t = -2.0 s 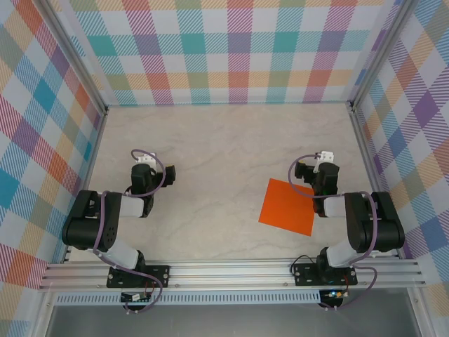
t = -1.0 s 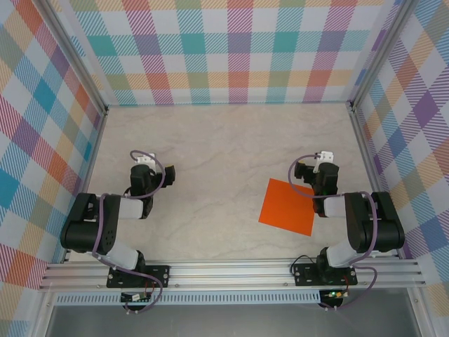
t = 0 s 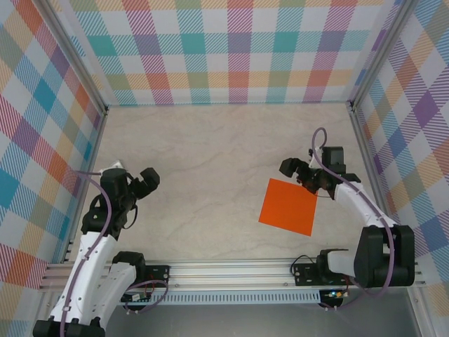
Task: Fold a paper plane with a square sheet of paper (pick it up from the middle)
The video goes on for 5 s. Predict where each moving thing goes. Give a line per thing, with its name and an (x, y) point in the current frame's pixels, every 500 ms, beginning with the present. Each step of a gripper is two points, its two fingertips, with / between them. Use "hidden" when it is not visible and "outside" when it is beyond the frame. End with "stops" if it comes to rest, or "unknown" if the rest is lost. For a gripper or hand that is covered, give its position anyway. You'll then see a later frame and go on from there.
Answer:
orange square paper sheet: (289, 206) (289, 206) (276, 200) (256, 194) (256, 194) (249, 193) stops
robot's left gripper: (130, 186)/(152, 173) (138, 191)/(159, 179) (151, 195)/(170, 184) (165, 197)/(181, 186) (184, 201)/(202, 192) (181, 197)/(201, 188) (177, 191)/(197, 183) (172, 192)/(192, 185) (174, 196)/(194, 189) stops
robot's right gripper: (280, 168)/(296, 179) (267, 183)/(286, 192) (253, 186)/(272, 191) (238, 185)/(259, 187) (249, 192)/(270, 193) (244, 199)/(263, 191) (237, 178)/(260, 175) (234, 188)/(258, 192) stops

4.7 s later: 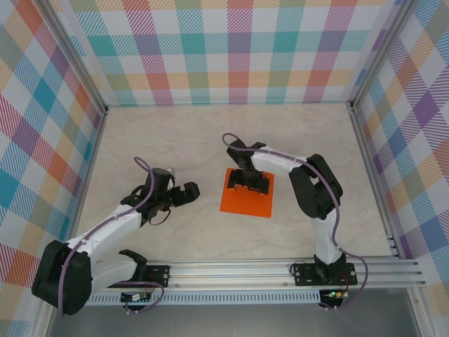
orange square paper sheet: (248, 192) (248, 192) (248, 192) (248, 193) (248, 194) (247, 196) (247, 197) (247, 197) (248, 197) (247, 198) (238, 194)
robot's right gripper: (235, 189)/(259, 193) (236, 189)/(258, 193) (238, 190)/(257, 192) (234, 192)/(258, 194) (234, 199)/(258, 200) (234, 209)/(258, 209) (229, 196)/(254, 196) (232, 200)/(256, 201) (234, 200)/(256, 201) (240, 200)/(249, 200) (231, 193)/(237, 194)

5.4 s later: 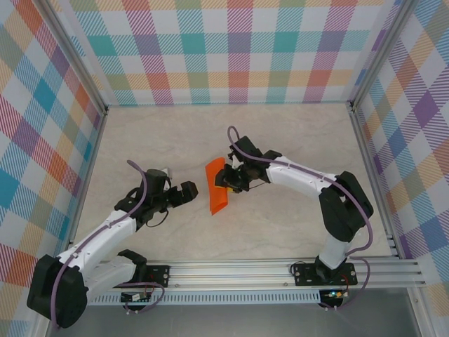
orange square paper sheet: (218, 185) (232, 199) (234, 200) stops
robot's left gripper: (175, 198)/(195, 190) (180, 198)/(199, 190) (188, 199)/(205, 191) (194, 198)/(209, 191) (201, 196)/(213, 191) (206, 195)/(215, 191) (216, 194)/(219, 192) (220, 196)/(222, 195) (225, 195)/(225, 195) stops
robot's right gripper: (217, 185)/(223, 188) (230, 200)/(243, 206) (233, 198)/(248, 203) (233, 203)/(249, 206) stops

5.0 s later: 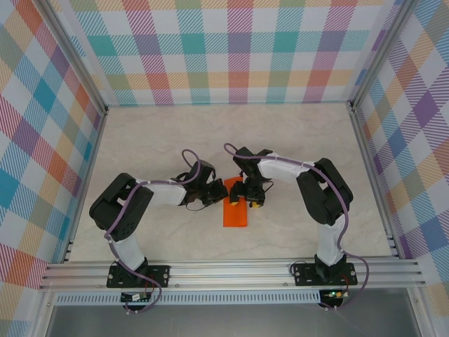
robot's left gripper: (228, 195)/(228, 195) (208, 184)/(209, 184) (215, 193)/(215, 193) (227, 194)/(227, 194) stops
robot's right gripper: (236, 204)/(251, 206) (235, 205)/(251, 206) (236, 206)/(252, 207) (236, 206)/(252, 208) (236, 206)/(252, 208) (234, 202)/(252, 205) (242, 192)/(242, 192) (240, 202)/(240, 202) (243, 209)/(243, 209) (243, 210)/(243, 210) (244, 212)/(244, 212)

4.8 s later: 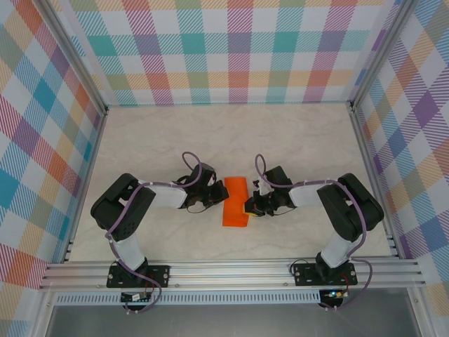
robot's right gripper: (243, 212)/(243, 212) (244, 212)/(244, 212) (242, 217)/(242, 217) (243, 219)/(243, 219) (243, 222)/(244, 223) (244, 226)/(244, 226) (243, 216)/(243, 216) (242, 227)/(242, 227) (243, 200)/(243, 200) (243, 203)/(243, 203) (244, 194)/(244, 194)

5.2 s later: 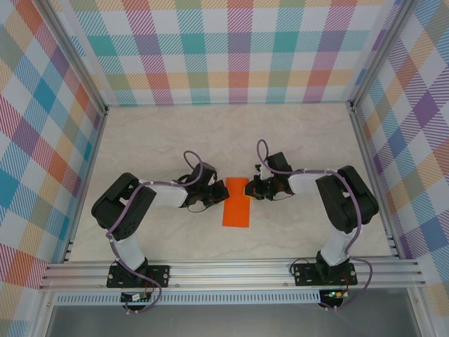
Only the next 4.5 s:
robot's right gripper: (244, 194)/(244, 194) (245, 192)/(245, 192) (244, 189)/(244, 189) (244, 180)/(244, 180) (244, 183)/(244, 183) (244, 177)/(244, 177) (245, 179)/(245, 180) (242, 198)/(243, 199) (244, 225)/(244, 225) (246, 226)/(247, 227)

